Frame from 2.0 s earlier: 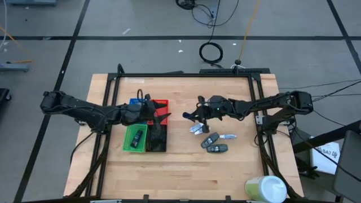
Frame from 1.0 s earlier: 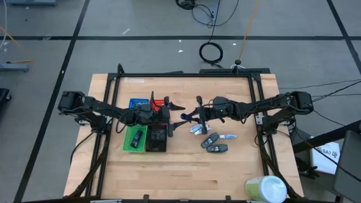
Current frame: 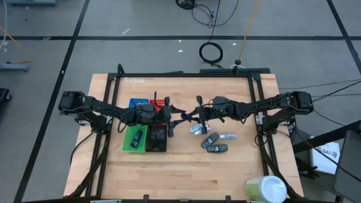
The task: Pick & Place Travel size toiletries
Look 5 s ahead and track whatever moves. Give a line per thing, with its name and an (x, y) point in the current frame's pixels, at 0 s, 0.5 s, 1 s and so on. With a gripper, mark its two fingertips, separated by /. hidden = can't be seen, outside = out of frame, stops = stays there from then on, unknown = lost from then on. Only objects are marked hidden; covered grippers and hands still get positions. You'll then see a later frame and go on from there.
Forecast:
dark navy toiletry tube: (187, 117) (187, 117) (179, 118) (161, 120) (149, 121) hidden hidden hidden (139, 140) stops
robot's left gripper: (187, 112)/(188, 119) (187, 113)/(188, 118) (183, 112)/(183, 117) (165, 112)/(166, 116) (147, 118)/(149, 121) (136, 136)/(139, 137) (132, 137)/(135, 138) (133, 134)/(136, 135) (132, 132)/(138, 135) (138, 123)/(145, 129) (155, 115)/(155, 129)
robot's right gripper: (185, 118)/(185, 117) (185, 118)/(185, 117) (187, 121)/(186, 115) (202, 119)/(202, 110) (214, 115)/(215, 107) (216, 116)/(217, 108) (216, 118)/(217, 110) (216, 119)/(217, 111) (216, 119)/(217, 111) (216, 119)/(217, 111) (216, 127)/(216, 120)

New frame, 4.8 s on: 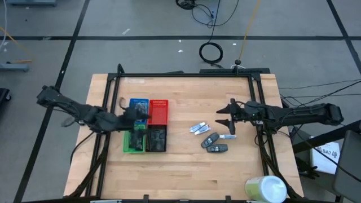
small blue-white toothpaste tube: (228, 136) (228, 136) (228, 136) (227, 135) (220, 126) (212, 119) (210, 120) (209, 120) (204, 118) (194, 114) (171, 110)
robot's left gripper: (153, 117)/(155, 129) (156, 111)/(157, 124) (159, 106)/(161, 117) (162, 109)/(165, 119) (163, 108)/(166, 118) (179, 104)/(182, 116) (201, 111)/(201, 124) (211, 113)/(212, 125) (211, 117)/(211, 121) (202, 115)/(202, 116) (179, 109)/(179, 109)
robot's right gripper: (215, 120)/(216, 112) (225, 133)/(225, 126) (230, 140)/(231, 133) (231, 138)/(231, 136) (226, 129)/(226, 128) (212, 119)/(212, 119) (209, 121)/(209, 120) (209, 121)/(209, 121) (208, 121)/(208, 121) (210, 123)/(211, 115) (221, 125)/(223, 117)

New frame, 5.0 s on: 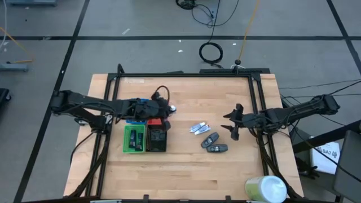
small blue-white toothpaste tube: (170, 110) (155, 109) hidden hidden hidden hidden (157, 114) stops
robot's left gripper: (177, 109)/(177, 109) (158, 109)/(158, 109) (158, 106)/(159, 107) (160, 108)/(161, 108) (158, 108)/(163, 111) (161, 108)/(168, 114) (176, 108)/(180, 116) (184, 106)/(187, 116) stops
robot's right gripper: (221, 125)/(223, 117) (224, 124)/(226, 116) (224, 124)/(226, 117) (224, 124)/(226, 117) (224, 124)/(226, 117) (221, 124)/(223, 117) (212, 129)/(212, 121) (204, 132)/(203, 124) (204, 134)/(204, 128) (206, 134)/(206, 129) (210, 133)/(210, 130)

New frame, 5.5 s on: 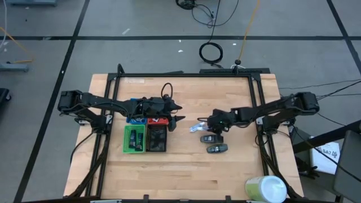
small blue-white toothpaste tube: (204, 128) (197, 124) (193, 118) (195, 117) (199, 115) (200, 116) (200, 115) (192, 113) (180, 109) (167, 108) (160, 110)
robot's left gripper: (183, 108)/(185, 116) (184, 109)/(186, 118) (185, 113)/(186, 122) (191, 110)/(192, 119) (200, 109)/(201, 118) (200, 109)/(201, 119) (200, 112)/(201, 118) (200, 116)/(200, 117) (194, 113)/(194, 113) (167, 107)/(167, 107) (160, 108)/(160, 108)
robot's right gripper: (207, 130)/(207, 129) (198, 125)/(198, 124) (194, 120)/(194, 119) (195, 118)/(195, 117) (199, 117)/(199, 116) (199, 116)/(199, 116) (199, 116)/(199, 115) (199, 117)/(199, 115) (209, 117)/(210, 109) (219, 118)/(220, 111) (224, 119)/(224, 112)

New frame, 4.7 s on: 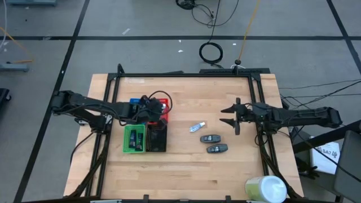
small blue-white toothpaste tube: (197, 127) (197, 127) (197, 127) (197, 127) (197, 127) (197, 127) (197, 127) (197, 128) (199, 120) (205, 119) (208, 119)
robot's left gripper: (164, 107)/(164, 107) (157, 106)/(157, 106) (159, 108)/(160, 109) (158, 107)/(161, 109) (179, 107)/(181, 110) (194, 118)/(197, 128) (193, 124)/(196, 133) (193, 126)/(195, 131) (198, 120)/(198, 121) (208, 122)/(208, 122) (208, 122)/(208, 122)

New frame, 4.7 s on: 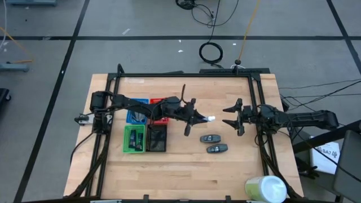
small blue-white toothpaste tube: (208, 119) (208, 119) (208, 120) (193, 114) (179, 109) (163, 109) hidden hidden (155, 113) stops
robot's left gripper: (207, 121)/(207, 121) (208, 122)/(207, 122) (207, 122)/(207, 122) (206, 123)/(206, 123) (190, 112)/(190, 112) (163, 111)/(163, 111) (159, 110)/(161, 110) (161, 106)/(165, 108) (173, 104)/(175, 109) stops
robot's right gripper: (223, 120)/(223, 111) (217, 120)/(216, 110) (208, 127)/(207, 116) (206, 127)/(205, 118) (207, 127)/(206, 118) (213, 121)/(213, 113) (213, 121)/(213, 114) (214, 124)/(213, 117) (216, 145)/(215, 137) (220, 154)/(219, 146) (222, 155)/(220, 148)

